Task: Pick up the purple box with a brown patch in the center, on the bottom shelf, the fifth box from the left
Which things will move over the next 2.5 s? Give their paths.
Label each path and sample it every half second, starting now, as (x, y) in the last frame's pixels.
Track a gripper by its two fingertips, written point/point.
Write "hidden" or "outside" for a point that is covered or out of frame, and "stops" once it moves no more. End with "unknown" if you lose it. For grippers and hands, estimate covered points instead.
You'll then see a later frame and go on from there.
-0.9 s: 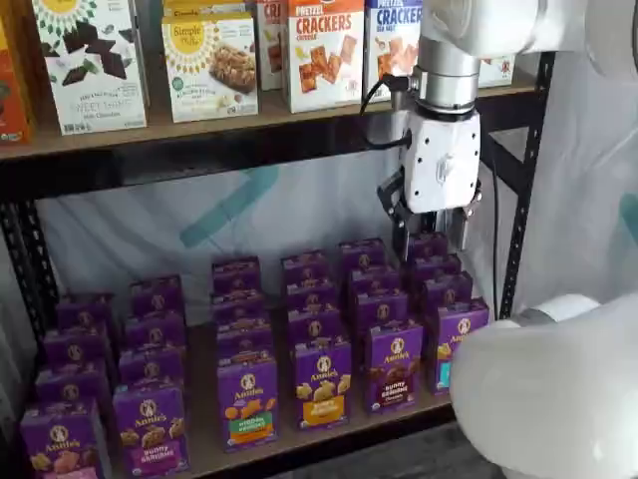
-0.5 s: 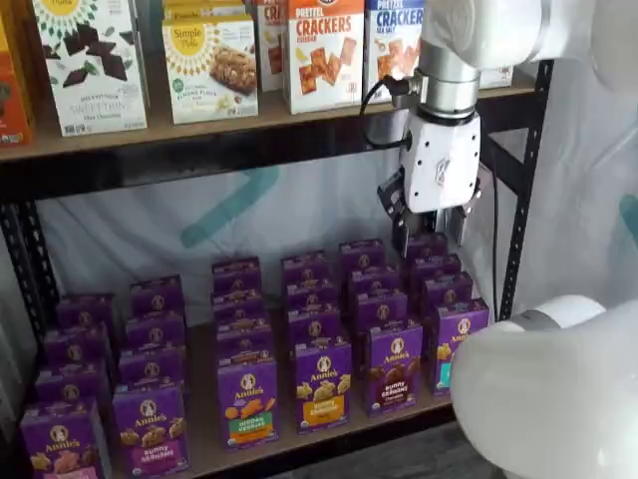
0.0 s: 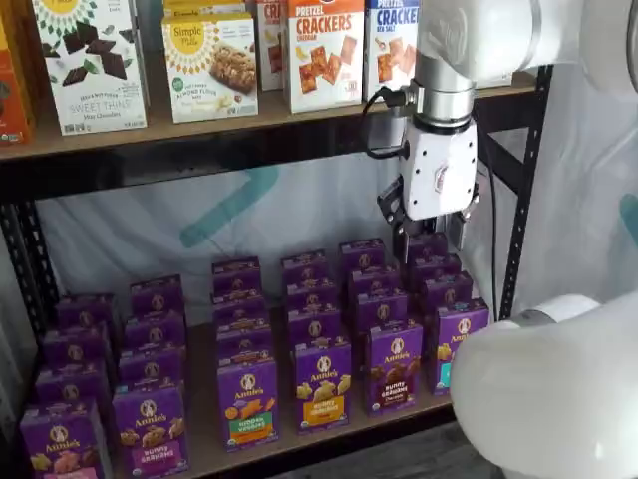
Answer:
white two-finger gripper: (404, 262)/(460, 249) (400, 285)/(454, 271) (399, 316)/(449, 303) (398, 346)/(445, 334) (392, 362)/(436, 351) (385, 362)/(427, 352)

